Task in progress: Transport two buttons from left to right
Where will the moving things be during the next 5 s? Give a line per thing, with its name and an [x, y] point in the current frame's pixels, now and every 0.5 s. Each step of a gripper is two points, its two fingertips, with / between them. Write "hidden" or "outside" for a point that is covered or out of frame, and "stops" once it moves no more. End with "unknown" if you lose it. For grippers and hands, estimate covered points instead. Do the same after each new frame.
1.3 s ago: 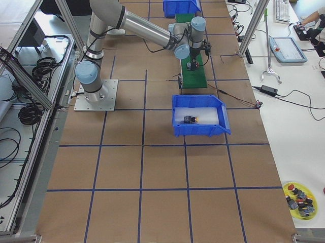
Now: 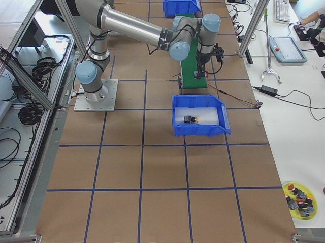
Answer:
red-capped push button: [201, 74] [203, 89] [206, 104] [207, 113] [208, 117] stops
robot's right gripper: [198, 74]/[199, 79] [198, 97]/[199, 103] [202, 107]/[203, 113] [205, 113]/[207, 118] [206, 114]/[207, 120] [209, 107]/[211, 119] [209, 96]/[212, 109] [207, 69]/[208, 82] [195, 32]/[195, 43] [183, 24]/[182, 34] [182, 28]/[181, 38]

